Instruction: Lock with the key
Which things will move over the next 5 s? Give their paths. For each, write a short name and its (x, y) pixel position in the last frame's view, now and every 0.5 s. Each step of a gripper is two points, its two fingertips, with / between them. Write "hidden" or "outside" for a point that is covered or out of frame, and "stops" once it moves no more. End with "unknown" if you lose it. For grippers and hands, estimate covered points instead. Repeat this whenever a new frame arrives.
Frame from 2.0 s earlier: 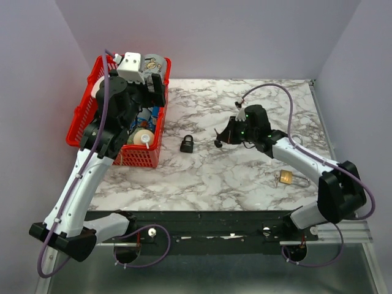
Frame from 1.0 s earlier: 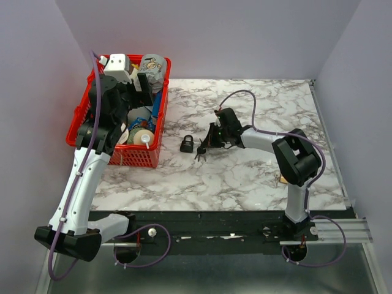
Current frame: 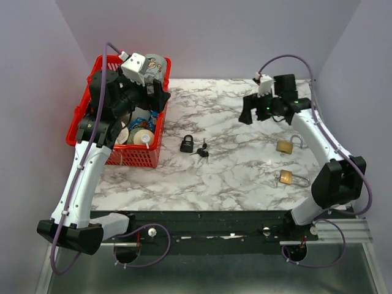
long-shackle brass padlock: (293, 179) (293, 179) (293, 179) (293, 179) (293, 179) (293, 179) (287, 165) (272, 134) (262, 118) (260, 118) hidden
small silver keys: (277, 179) (277, 179) (277, 179) (277, 179) (277, 179) (276, 178) (272, 157) (269, 117) (268, 98) hidden hidden
robot's left gripper: (148, 84)/(169, 93) (158, 84)/(177, 91) (156, 85)/(176, 93) (158, 86)/(177, 96) (159, 87)/(178, 96) (160, 87)/(179, 97) (162, 85)/(180, 94) (186, 92)/(202, 102) (232, 115)/(247, 126) (245, 114)/(261, 125) (246, 120)/(257, 128)
robot's right gripper: (241, 119)/(256, 114) (283, 136)/(303, 140) (279, 161)/(298, 161) (282, 181)/(294, 169) (284, 184)/(290, 167) (284, 180)/(287, 169) (278, 161)/(284, 152) (266, 119)/(274, 116) (260, 103)/(269, 107) (258, 104)/(268, 109) (257, 105)/(267, 111)

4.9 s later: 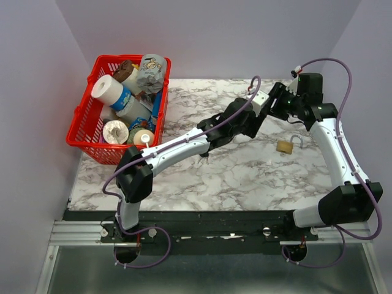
long-shackle brass padlock: hidden (263, 120) hidden (240, 116) (235, 138) (236, 144) (237, 146) (234, 144) (231, 141) stops
small silver keys: hidden hidden hidden (254, 108) (252, 134) hidden hidden hidden hidden hidden hidden
robot's left gripper: (247, 118)/(259, 126) (245, 125)/(249, 128) (245, 128)/(245, 128) (229, 126)/(230, 126) (221, 147)/(221, 147) (224, 151)/(224, 151) (226, 151)/(226, 152) (220, 136)/(221, 147) (210, 134)/(212, 150) (216, 142)/(216, 145) (217, 149)/(217, 149)
robot's right gripper: (257, 106)/(267, 111) (257, 107)/(267, 113) (252, 104)/(267, 113) (262, 107)/(276, 103) (261, 144)/(265, 119) (249, 163)/(247, 140) (244, 155)/(244, 148) (242, 151)/(242, 147) (238, 149)/(238, 145) (235, 149)/(235, 145) (234, 150)/(234, 145)

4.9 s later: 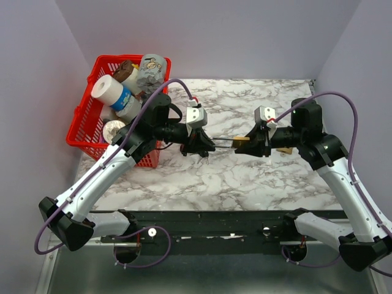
long-shackle brass padlock: (229, 143) (228, 144) (228, 144) (229, 144) (231, 135) (234, 112) (236, 96) (234, 93) (232, 92) (230, 91) (228, 92)
robot's left gripper: (217, 148)/(217, 148) (216, 150)/(216, 150) (218, 150)/(218, 150) (221, 150)/(221, 150) (222, 132)/(226, 145) (204, 99)/(219, 107) (225, 98)/(234, 96) (233, 98)/(240, 96) (234, 95)/(240, 91) (234, 94)/(239, 90) (230, 93)/(236, 89)
robot's right gripper: (234, 150)/(234, 145) (233, 153)/(233, 149) (231, 152)/(231, 148) (230, 152)/(230, 148) (228, 146)/(228, 142) (234, 118)/(236, 115) (233, 108)/(236, 105) (229, 104)/(232, 102) (229, 102)/(233, 99) (228, 101)/(232, 98) (226, 122)/(239, 107)

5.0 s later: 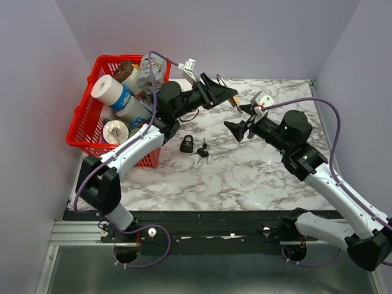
long-shackle brass padlock: (228, 92) (225, 92) (223, 95) (223, 95) (221, 92) (217, 89) (220, 114) (222, 144) (222, 150) stops
small silver keys: (239, 110) (235, 113) (233, 116) (234, 115) (234, 115) (236, 123) (246, 135) (250, 147) (250, 152) (251, 152) (253, 152)
robot's left gripper: (231, 93)/(236, 90) (227, 92)/(232, 89) (226, 97)/(232, 94) (226, 97)/(231, 93) (226, 95)/(232, 90) (212, 83)/(218, 76) (222, 119)/(233, 116) (217, 151)/(229, 150) (217, 153)/(229, 152) (216, 152)/(229, 151) (215, 147)/(232, 147)
robot's right gripper: (225, 121)/(238, 106) (231, 119)/(239, 109) (232, 116)/(238, 107) (232, 110)/(232, 110) (233, 109)/(233, 109) (235, 122)/(235, 122) (246, 134)/(246, 134) (251, 145)/(251, 145) (251, 148)/(251, 148) stops

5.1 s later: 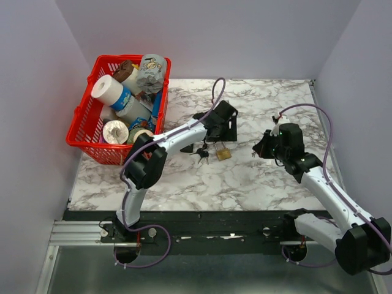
small silver keys: (254, 151) (245, 149) (239, 150) (236, 152) (233, 154) (233, 155) (237, 155) (240, 154) stops
robot's left gripper: (218, 140)/(234, 140) (204, 96)/(221, 99) (199, 95)/(214, 104) (199, 95)/(214, 104) (198, 94)/(213, 103) (197, 95)/(212, 103) (196, 95)/(211, 102) (195, 94)/(210, 101) (190, 92)/(207, 99) (186, 90)/(202, 97) (183, 90)/(200, 96)
robot's right gripper: (255, 147)/(255, 147) (245, 144)/(245, 144) (239, 147)/(239, 147) (235, 150)/(235, 150) (232, 152)/(232, 152) (231, 154)/(231, 154) (233, 157)/(233, 157) (237, 151)/(241, 152) (250, 132)/(267, 134) (284, 143)/(302, 150) (282, 142)/(301, 149)

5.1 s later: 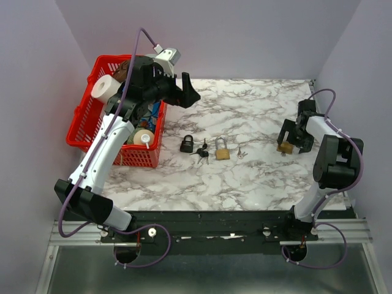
short-shackle brass padlock: (288, 145) (287, 145) (287, 145) (280, 138) (244, 158) (239, 164) (235, 170) (232, 171) (230, 164) (231, 161) (231, 158)
robot's left gripper: (182, 90)/(199, 96) (180, 91)/(198, 96) (180, 91)/(197, 96) (189, 96)/(202, 109) (209, 125)/(208, 149) (224, 145)/(218, 166) (226, 158)/(222, 169) (224, 164)/(224, 164) (222, 159)/(222, 160) (223, 153)/(223, 154) (224, 154)/(224, 155)
robot's right gripper: (280, 145)/(299, 152) (276, 147)/(295, 153) (277, 148)/(290, 151) (269, 145)/(281, 143) (248, 169)/(252, 159) (241, 184)/(241, 172) (239, 184)/(239, 172) (239, 185)/(238, 172) (240, 178)/(242, 158) (240, 170)/(241, 147) (236, 168)/(237, 151)

